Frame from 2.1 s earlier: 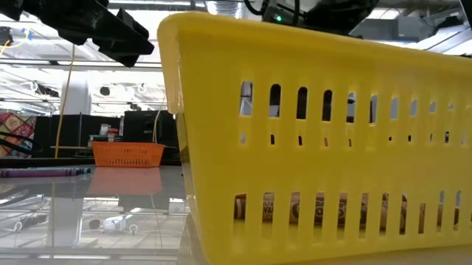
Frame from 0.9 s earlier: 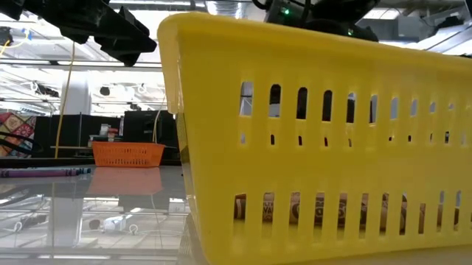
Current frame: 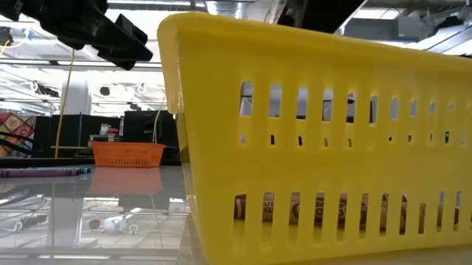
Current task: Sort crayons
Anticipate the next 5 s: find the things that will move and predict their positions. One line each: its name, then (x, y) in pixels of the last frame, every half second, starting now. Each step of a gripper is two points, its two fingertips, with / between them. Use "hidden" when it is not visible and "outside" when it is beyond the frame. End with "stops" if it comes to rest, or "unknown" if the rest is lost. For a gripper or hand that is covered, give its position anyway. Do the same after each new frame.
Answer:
yellow-orange crayon: hidden (322, 12) hidden hidden (365, 209) stops
left gripper: (152, 57)/(148, 38) (157, 59)/(148, 40) (168, 68)/(152, 46) (173, 70)/(154, 48) (181, 75)/(160, 55) (190, 97)/(171, 78) (198, 139)/(184, 125) (210, 166)/(199, 156) (233, 168)/(219, 160) (250, 167)/(237, 161) (254, 157)/(242, 153)
right gripper: (301, 56)/(306, 56) (324, 19)/(330, 16) (380, 105)/(387, 103) (389, 156)/(401, 155) (361, 101)/(378, 101) (342, 35)/(354, 38) (356, 37)/(367, 39) (366, 37)/(375, 39) (366, 36)/(374, 39) (371, 39)/(382, 42) (372, 45)/(385, 46)

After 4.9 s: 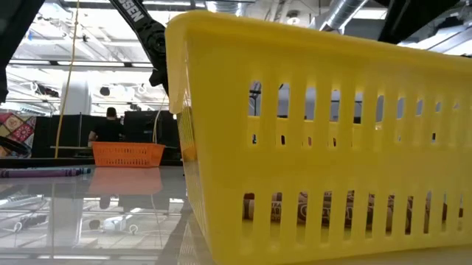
left gripper: (255, 162)/(243, 158) (249, 139)/(237, 132) (242, 115)/(231, 107) (236, 92)/(225, 82) outside outside outside outside (232, 26)/(224, 18) (232, 58)/(223, 49) (230, 86)/(219, 76)
right gripper: (376, 47)/(389, 49) (355, 35)/(367, 38) (334, 23)/(345, 27) (313, 10)/(323, 16) outside outside outside outside outside outside outside

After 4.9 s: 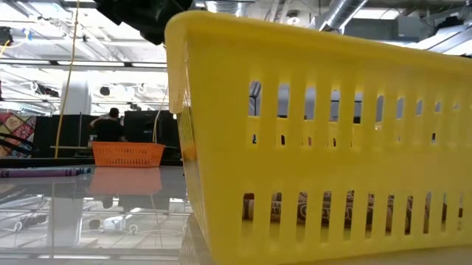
dark red crayon: hidden hidden hidden hidden hidden hidden (209, 177) (210, 173) (207, 153) hidden hidden
left gripper: (230, 85)/(220, 75) (227, 90)/(217, 79) (215, 121)/(205, 107) (205, 146)/(194, 132) (198, 163)/(186, 152) (204, 175)/(191, 167) (212, 178)/(203, 173) (213, 175)/(207, 172) (210, 156)/(205, 153) (198, 131)/(194, 129) (176, 123)/(173, 121)
right gripper: outside outside outside outside outside outside (465, 46)/(471, 49) (465, 46)/(471, 49) (462, 45)/(470, 48) (458, 43)/(468, 46) (453, 40)/(465, 44)

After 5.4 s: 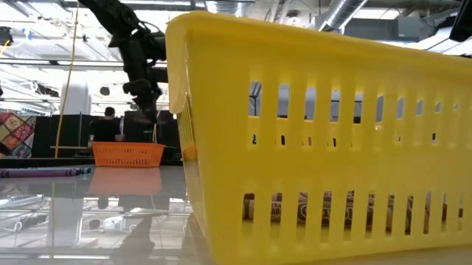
dark red crayon: (153, 122) (140, 137) hidden hidden hidden hidden hidden hidden hidden hidden hidden
left gripper: (156, 124)/(152, 122) (143, 140)/(139, 138) (141, 151)/(135, 150) (145, 153)/(134, 151) (156, 152)/(146, 149) (183, 153)/(173, 149) (219, 138)/(208, 133) (247, 124)/(236, 118) (244, 108)/(234, 102) (242, 93)/(232, 86) (240, 79)/(230, 72)
right gripper: (450, 38)/(462, 42) (449, 36)/(460, 40) (444, 38)/(455, 42) (432, 45)/(443, 48) (372, 65)/(387, 68) (332, 107)/(344, 109) (328, 131)/(339, 132) (324, 152)/(335, 152) (322, 158)/(332, 157) (319, 163)/(329, 162) (317, 168)/(326, 166)

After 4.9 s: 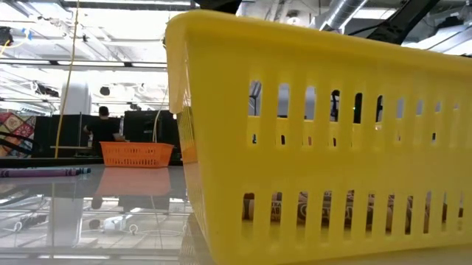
left gripper: (240, 81)/(230, 74) (242, 76)/(232, 69) (243, 74)/(233, 68) (243, 74)/(233, 68) (243, 74)/(233, 68) (243, 77)/(232, 71) (240, 85)/(229, 77) (230, 99)/(217, 87) outside outside outside
right gripper: (317, 168)/(326, 166) (318, 171)/(326, 169) (319, 172)/(326, 171) (320, 172)/(326, 171) (318, 170)/(324, 168) (311, 159)/(317, 158) (302, 140)/(308, 138) (342, 129)/(348, 127) (327, 70)/(336, 69) (302, 12)/(313, 12) outside

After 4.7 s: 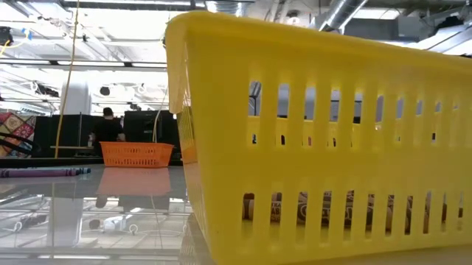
red-violet crayon: hidden hidden hidden hidden hidden hidden (209, 177) (198, 176) (192, 175) (193, 170) (181, 130)
left gripper: outside outside outside outside outside (221, 94)/(208, 85) (214, 141)/(200, 132) (201, 172)/(185, 165) (194, 178)/(185, 174) (191, 173)/(186, 170) (183, 132)/(178, 129)
right gripper: outside outside outside outside (294, 9)/(301, 15) (314, 34)/(323, 37) (330, 50)/(341, 53) stops

